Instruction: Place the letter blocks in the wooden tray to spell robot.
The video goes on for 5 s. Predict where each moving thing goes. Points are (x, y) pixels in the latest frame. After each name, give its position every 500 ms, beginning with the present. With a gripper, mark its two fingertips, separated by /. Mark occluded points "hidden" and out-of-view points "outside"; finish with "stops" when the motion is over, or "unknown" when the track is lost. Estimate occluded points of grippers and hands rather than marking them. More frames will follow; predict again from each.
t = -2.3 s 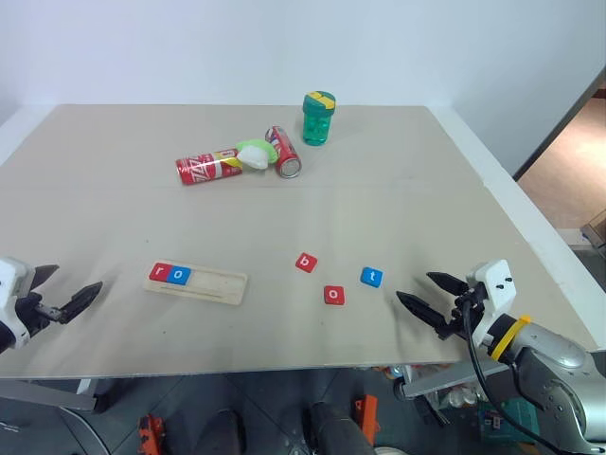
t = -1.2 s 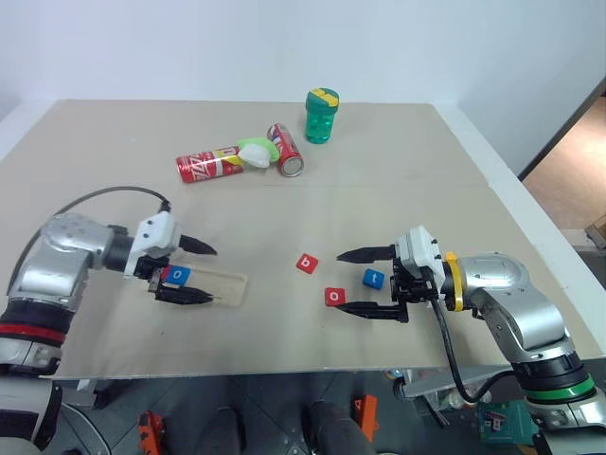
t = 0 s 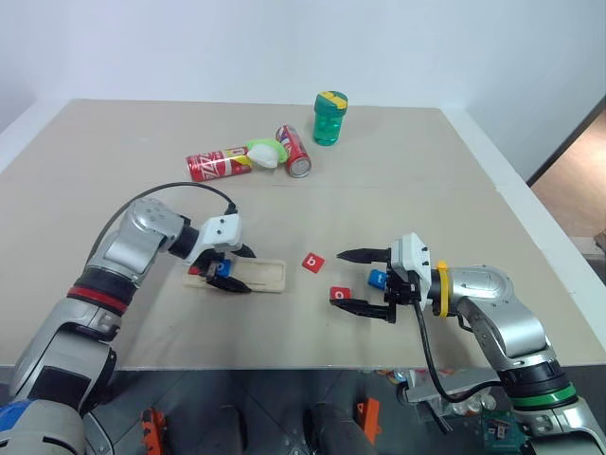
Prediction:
wooden tray: (235, 274) (255, 279) (264, 281) (269, 281) (267, 281) (264, 281) (261, 281) (262, 281) (260, 282) stops
red letter r block: (199, 267) (221, 272) (231, 275) (236, 274) (234, 274) (231, 274) (229, 274) stops
blue letter o block: (220, 268) (240, 273) (250, 275) (254, 275) (252, 275) (250, 275) (248, 275) (248, 275) (246, 276) stops
red letter b block: (312, 263) (312, 262) (314, 262) (320, 261) (319, 255) (317, 249) (287, 255) (268, 271) (265, 274) (264, 276) (263, 279)
left gripper: (256, 257)/(252, 291) (272, 260)/(271, 295) (266, 261)/(272, 300) (245, 270)/(265, 309) (244, 270)/(269, 306) (244, 269)/(273, 303) (222, 268)/(255, 293) (212, 270)/(248, 290) (215, 274)/(251, 296) stops
right gripper: (336, 256)/(329, 301) (333, 243)/(321, 283) (328, 235)/(311, 269) (320, 237)/(301, 264) (319, 239)/(305, 259) (318, 241)/(309, 255) (287, 246)/(280, 264) (266, 261)/(262, 280) (262, 264)/(259, 283) (261, 264)/(257, 288) (259, 265)/(255, 293)

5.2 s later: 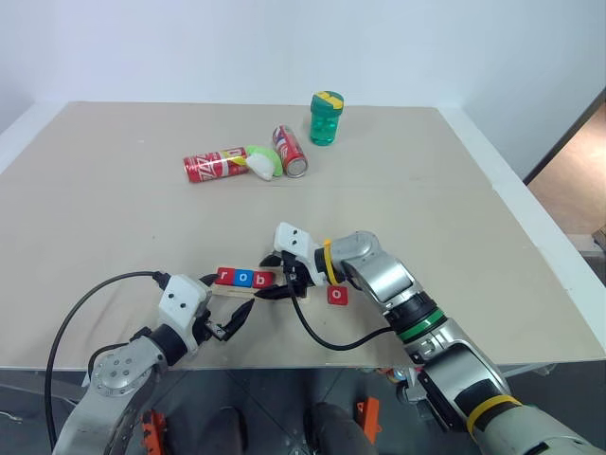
red letter o block: (337, 295) (339, 296) (337, 297) (329, 283) (314, 261) (282, 284) stops
blue letter t block: hidden (377, 279) (375, 280) (377, 280) (380, 281) hidden (378, 280) (378, 280) (377, 280) (376, 278) (363, 277)
left gripper: (219, 275)/(255, 299) (234, 275)/(264, 309) (263, 288)/(280, 335) (259, 288)/(277, 334) (245, 283)/(269, 324) (236, 285)/(261, 322) (235, 282)/(263, 318) (236, 280)/(264, 318) (255, 283)/(277, 330) (267, 277)/(288, 324) (266, 271)/(286, 316)
right gripper: (259, 265)/(254, 295) (277, 243)/(266, 277) (325, 271)/(317, 300) (327, 269)/(321, 293) (313, 251)/(309, 272) (280, 275)/(278, 296) (278, 271)/(276, 291) (281, 263)/(275, 297) (377, 237)/(344, 255) (381, 263)/(352, 270) (364, 271)/(341, 278)

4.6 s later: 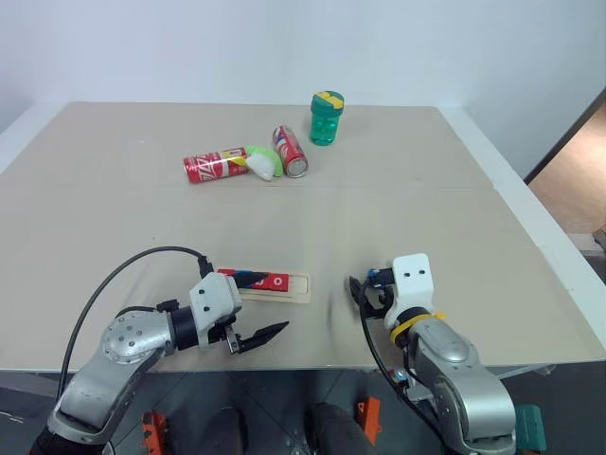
blue letter t block: (376, 278) (359, 276) (340, 274) (335, 271) (333, 269) (331, 272) (331, 277) (331, 281) (315, 283) (299, 285) (297, 286)
left gripper: (269, 275)/(290, 321) (265, 270)/(285, 315) (260, 267)/(281, 309) (256, 272)/(278, 315) (262, 272)/(285, 316) (266, 270)/(288, 315) (264, 270)/(286, 314) (262, 270)/(284, 314) (250, 267)/(276, 304) (238, 264)/(268, 295) (246, 273)/(274, 306)
right gripper: (376, 271)/(349, 276) (361, 270)/(339, 277) (345, 266)/(329, 275) (339, 253)/(319, 264) (337, 247)/(326, 273) (335, 257)/(334, 290) (334, 266)/(329, 289) (332, 273)/(326, 289) (316, 274)/(310, 292) (299, 276)/(294, 296) (296, 276)/(292, 297)

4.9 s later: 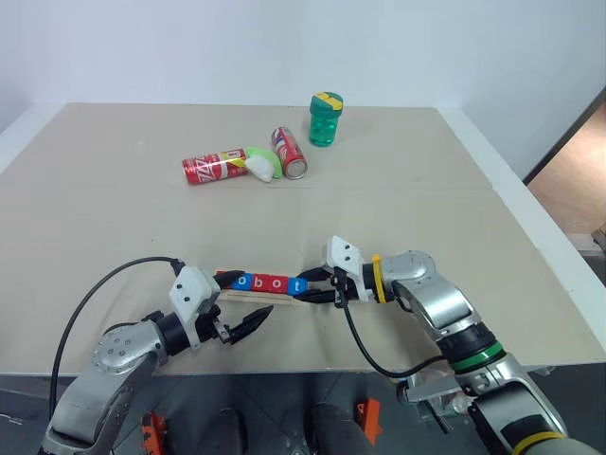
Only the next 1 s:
left gripper: (245, 272)/(274, 305) (248, 275)/(276, 310) (196, 257)/(225, 286)
right gripper: (296, 277)/(293, 297) (294, 272)/(291, 298) (334, 236)/(319, 265)

